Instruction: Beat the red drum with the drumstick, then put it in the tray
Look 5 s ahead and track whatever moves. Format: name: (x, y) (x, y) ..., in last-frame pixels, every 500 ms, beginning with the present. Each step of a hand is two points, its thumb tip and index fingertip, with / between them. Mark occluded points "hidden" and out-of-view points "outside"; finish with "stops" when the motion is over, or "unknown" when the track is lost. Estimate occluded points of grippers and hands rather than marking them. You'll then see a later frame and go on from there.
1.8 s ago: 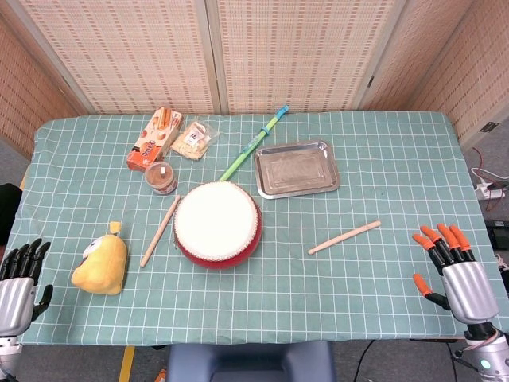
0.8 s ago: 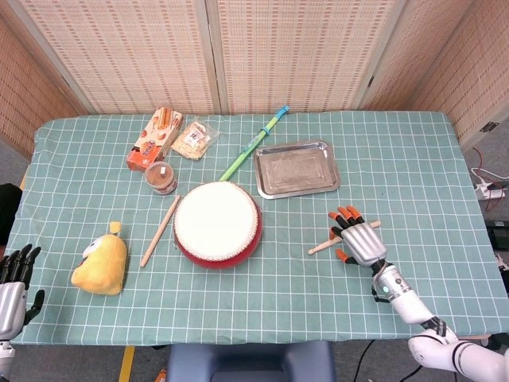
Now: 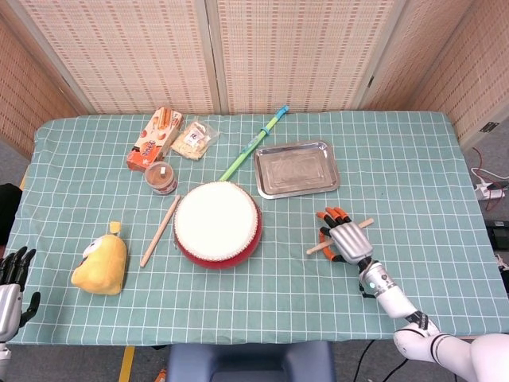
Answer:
wooden drumstick: (340, 236) (327, 225) (320, 218) (322, 218) (327, 221) (327, 225) (322, 226) (317, 223) (313, 219) stops
right robot hand: (325, 249)/(322, 240) (319, 232)/(317, 222) (324, 216)/(320, 206) (326, 213)/(317, 204) (321, 217)/(311, 208) (308, 222)/(299, 214) (295, 226)/(290, 222) (289, 225)/(288, 230) (287, 225)/(293, 231) (290, 223)/(293, 231) (295, 219)/(293, 230)

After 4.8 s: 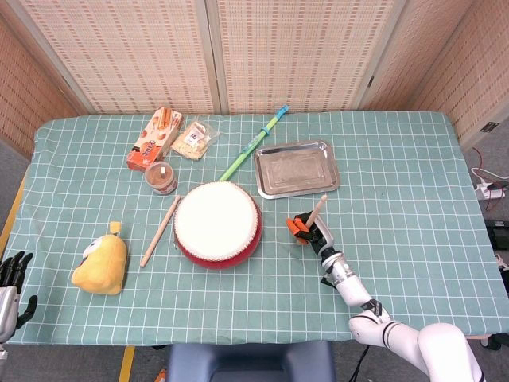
wooden drumstick: (312, 219) (311, 218) (287, 220) (263, 205) (267, 200) (264, 193) (269, 194) (268, 195) (266, 193) (260, 187) (262, 187)
right robot hand: (296, 220)/(293, 231) (294, 218)/(293, 229) (278, 228)/(277, 219) (267, 213)/(263, 204) (270, 208)/(265, 199) (269, 203)/(265, 194) (272, 202)/(267, 194) (272, 203)/(267, 195) (269, 201)/(265, 194) (262, 192)/(262, 185) (263, 192)/(263, 186)

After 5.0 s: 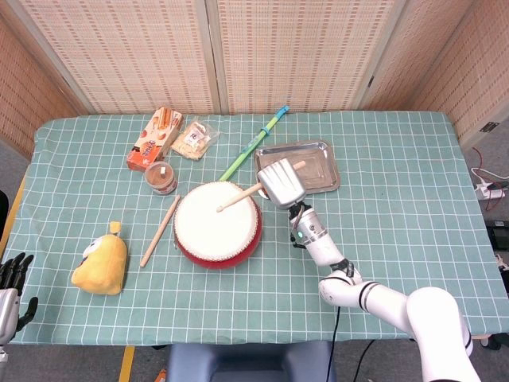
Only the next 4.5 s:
wooden drumstick: (262, 187) (268, 193) (267, 187) (282, 184) (300, 171) (299, 174) (293, 180) stops
left robot hand: (34, 298)/(32, 256) (36, 298)/(34, 255) (36, 297)/(34, 255) (34, 299)/(32, 256) (31, 301)/(28, 258) (27, 303)/(23, 260) (25, 303)/(20, 260) (28, 299)/(24, 256) (37, 292)/(35, 249) (41, 289)/(41, 246)
right robot hand: (263, 192)/(263, 186) (269, 197)/(268, 192) (268, 191)/(269, 185) (285, 189)/(284, 183) (303, 177)/(303, 170) (303, 175)/(303, 161) (303, 175)/(301, 145) (318, 174)/(314, 143) (362, 199)/(359, 169) (405, 232)/(404, 199)

